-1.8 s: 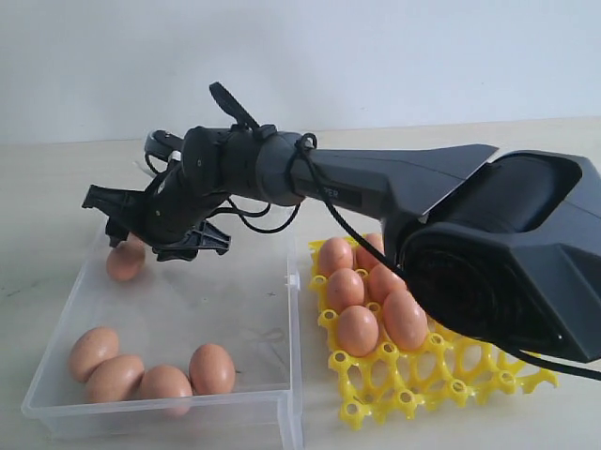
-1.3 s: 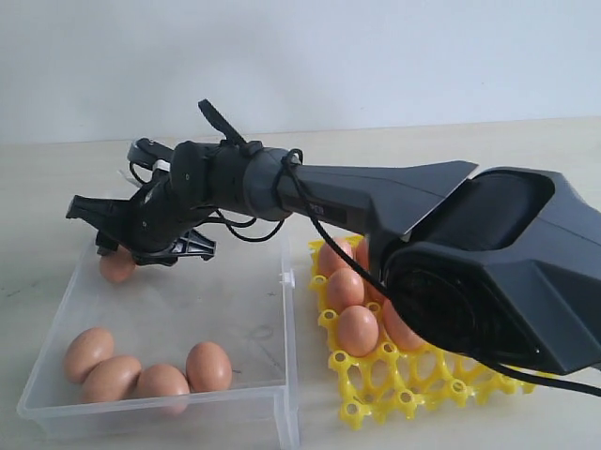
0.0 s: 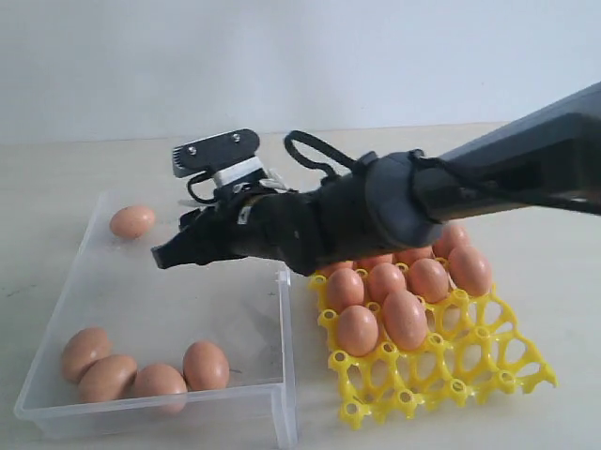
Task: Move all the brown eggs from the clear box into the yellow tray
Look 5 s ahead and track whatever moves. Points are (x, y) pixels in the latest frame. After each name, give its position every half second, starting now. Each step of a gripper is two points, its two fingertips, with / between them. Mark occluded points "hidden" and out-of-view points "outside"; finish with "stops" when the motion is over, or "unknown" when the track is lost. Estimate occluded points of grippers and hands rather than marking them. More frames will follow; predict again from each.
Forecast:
brown egg: hidden hidden (454, 285) (460, 285) (455, 294) (448, 306) (447, 311) stops
brown egg: (206, 366) (206, 366) (206, 366) (206, 366) (206, 366) (206, 366) (206, 366) (206, 366) (206, 366) (210, 366) (223, 352)
robot's right gripper: (180, 235)/(217, 220) (401, 242)/(446, 231) (427, 280)/(472, 269) (439, 287)/(485, 278) (438, 296)/(483, 289) (424, 297)/(482, 287) (429, 216)/(437, 213) (201, 198)/(213, 191) (177, 309)/(226, 286) (172, 347)/(221, 321) (194, 379)/(241, 350)

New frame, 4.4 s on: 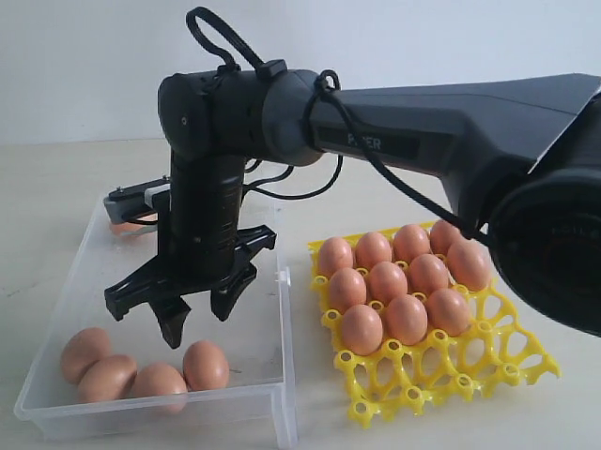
brown egg: (448, 311) (448, 311) (448, 311) (448, 311) (448, 311) (448, 311) (448, 311) (444, 310) (437, 310) stops
brown egg: (206, 366) (226, 366) (211, 299) (232, 236) (410, 235) hidden hidden hidden (479, 302) stops
yellow egg tray: (422, 322) (422, 322) (422, 322) (422, 322) (422, 322) (422, 322) (422, 322) (419, 319) (411, 318) stops
robot's right gripper: (169, 341)/(218, 315) (193, 379)/(241, 350) (196, 375)/(235, 348) (195, 232)/(234, 213) (409, 221)/(456, 214) (483, 248)/(531, 258) (476, 277)/(522, 287) (455, 265)/(500, 270) (440, 277)/(505, 279) (396, 126)/(398, 125) (153, 305)/(196, 287)

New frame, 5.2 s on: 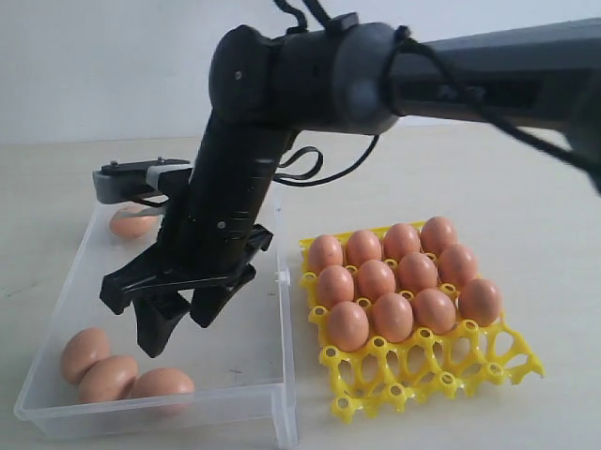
brown egg: (162, 390) (162, 390) (178, 383) (198, 367) (217, 343) (216, 331) (199, 332) (203, 285) (264, 157) (367, 244) (368, 289)
robot's right gripper: (144, 349)/(196, 322) (112, 359)/(160, 327) (139, 395)/(184, 356) (172, 378)/(207, 334) (170, 342)/(208, 301) (199, 285)/(225, 239) (173, 328)/(229, 285) (144, 355)/(188, 335) (243, 183)/(287, 168) (359, 271)/(402, 256) (339, 309)/(379, 292)

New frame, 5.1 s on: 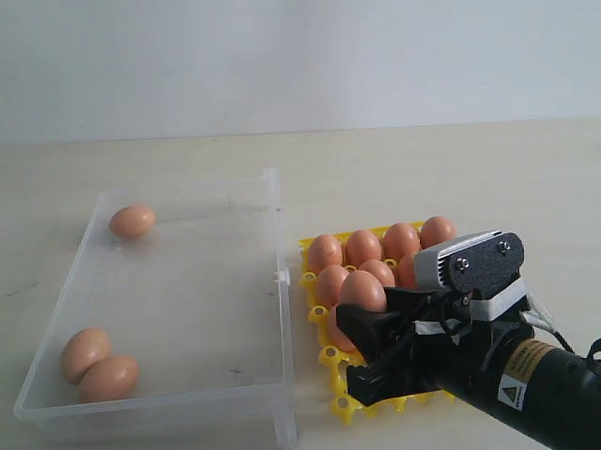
brown egg: (362, 296) (358, 333) (356, 360) (359, 365) stops
brown egg: (108, 380) (108, 380) (108, 380) (108, 380) (108, 380) (107, 380) (106, 380) (108, 383) (122, 366) (205, 280) (343, 263)
robot's right gripper: (338, 315)/(378, 297) (336, 352)/(375, 332) (335, 381)/(373, 358) (337, 355)/(375, 333) (189, 166)/(190, 166) (83, 334)/(154, 341) (67, 363)/(136, 378) (77, 371)/(129, 380) (82, 381)/(134, 387) (165, 249)/(212, 245) (334, 271)/(380, 262)

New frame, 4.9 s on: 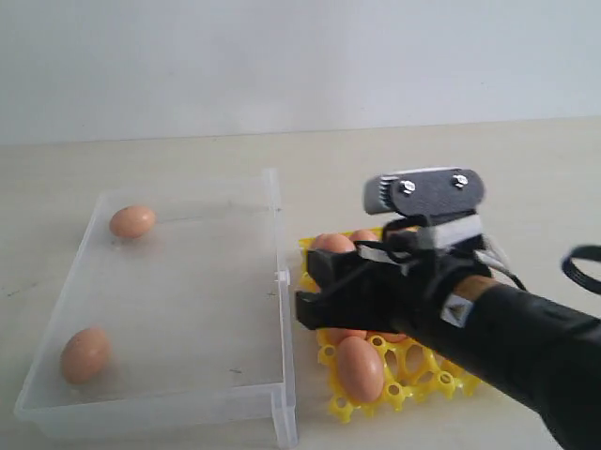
brown egg: (334, 255) (379, 295) (414, 330) (412, 345) (414, 353) stops
robot's right gripper: (303, 260)/(349, 250) (390, 310)/(436, 303) (390, 339)/(435, 329) (385, 351)/(433, 333) (394, 300)/(445, 276) (211, 220)/(212, 220) (52, 311)/(124, 332) (55, 329)/(120, 349) (61, 341)/(118, 357) (60, 341)/(118, 356) (52, 347)/(99, 359)

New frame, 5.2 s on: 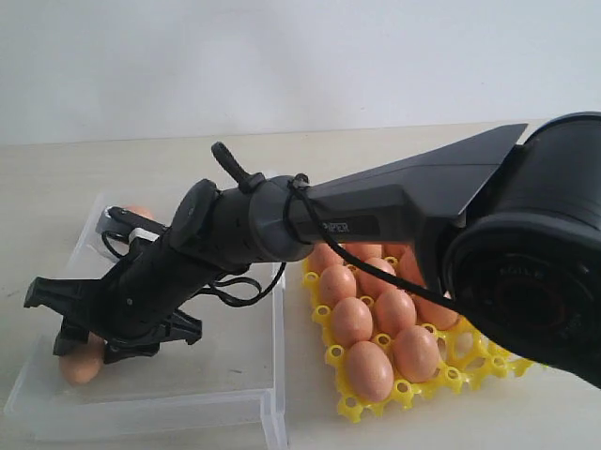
brown egg: (83, 356) hidden (344, 217) (421, 270) (464, 306) (458, 317) (460, 342) (461, 348) (461, 348) (461, 348) hidden
robot's right gripper: (56, 346)/(104, 356) (228, 173)/(274, 170) (446, 285)/(496, 271) (449, 303)/(499, 292) (440, 315)/(488, 302) (440, 324)/(487, 310) (442, 287)/(498, 263) (227, 135)/(228, 134) (155, 212)/(163, 191) (108, 254)/(104, 209) (111, 234)/(112, 192)

